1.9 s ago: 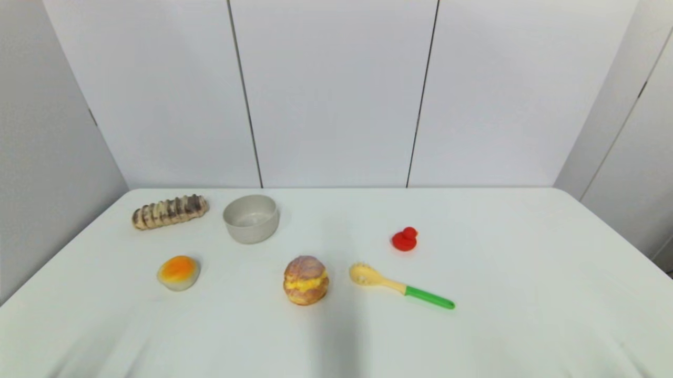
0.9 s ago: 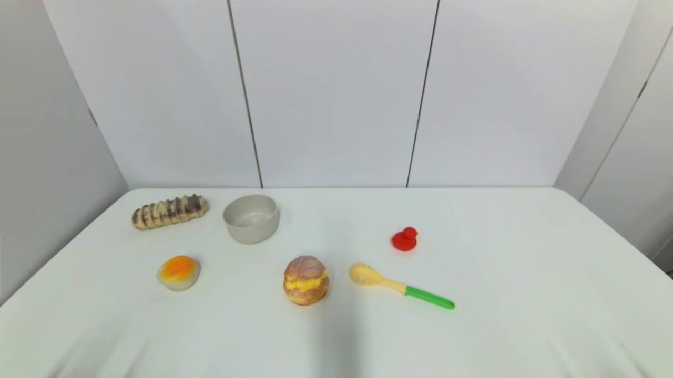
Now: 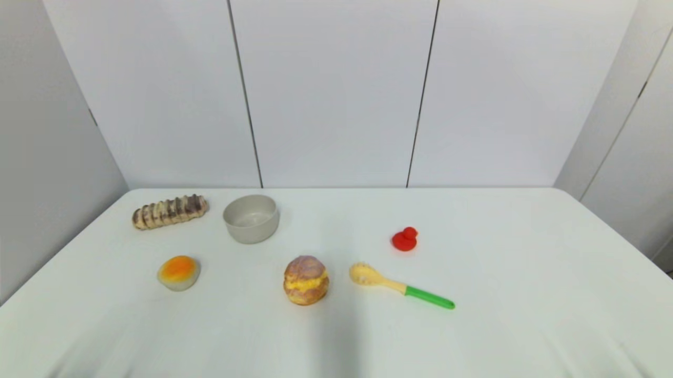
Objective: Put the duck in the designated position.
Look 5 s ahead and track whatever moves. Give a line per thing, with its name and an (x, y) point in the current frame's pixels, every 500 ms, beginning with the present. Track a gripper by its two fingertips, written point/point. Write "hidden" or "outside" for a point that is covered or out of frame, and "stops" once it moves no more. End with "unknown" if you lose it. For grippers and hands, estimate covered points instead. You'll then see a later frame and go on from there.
robot's left gripper: outside outside/(48, 326) outside/(81, 157) (208, 47)/(278, 79) (329, 101)/(381, 137) (372, 150)/(413, 183) (376, 195)/(409, 228) (381, 222)/(412, 255) (387, 221)/(418, 254) stops

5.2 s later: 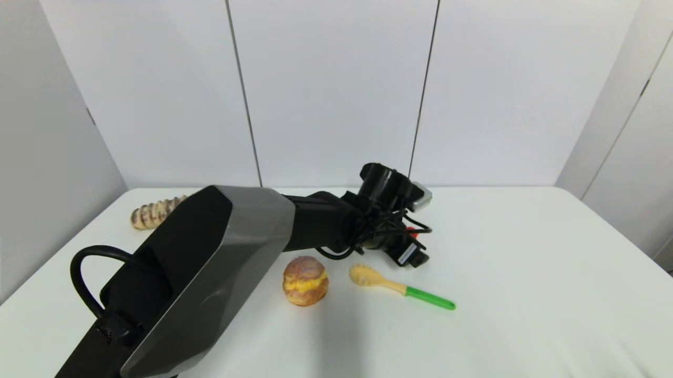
red rubber duck: (405, 239) (403, 238) (405, 222) (408, 198) (376, 144) (293, 88) (178, 80) (111, 130) (84, 210) (91, 248) (108, 274)
robot's left gripper: (387, 223)/(419, 254) (390, 227)/(411, 247) (394, 224)/(407, 236) (398, 198)/(411, 209) (371, 139)/(387, 149) (288, 85)/(307, 93) (164, 83)/(188, 91) (87, 124)/(114, 132) (71, 213)/(97, 220) (81, 250)/(106, 254) (99, 277)/(122, 279)

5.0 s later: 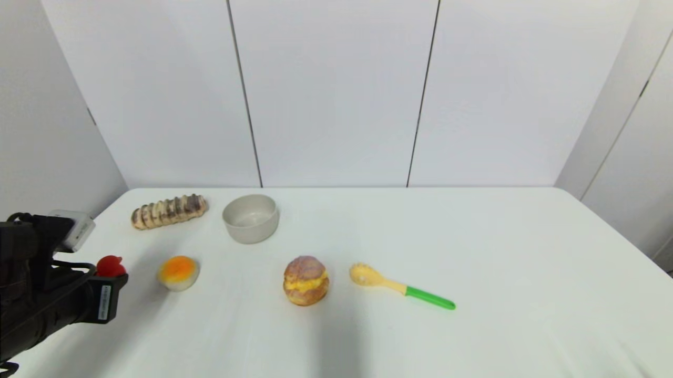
red rubber duck: (108, 274) (128, 290) (143, 297) stops
robot's left gripper: (99, 277)/(122, 279) (122, 293)/(143, 295) (135, 300)/(154, 303) (136, 305)/(156, 308) (127, 298)/(165, 303) (113, 279)/(165, 284) (85, 216)/(149, 222) (8, 119)/(96, 139) outside/(39, 155) outside/(4, 273) outside/(39, 371)

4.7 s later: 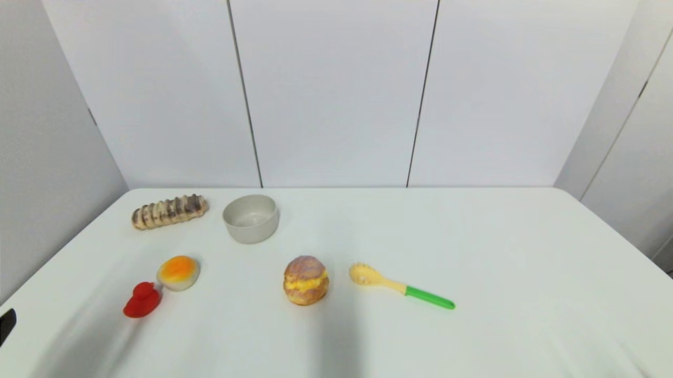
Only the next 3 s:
robot's left gripper: outside/(12, 312) outside outside outside stops

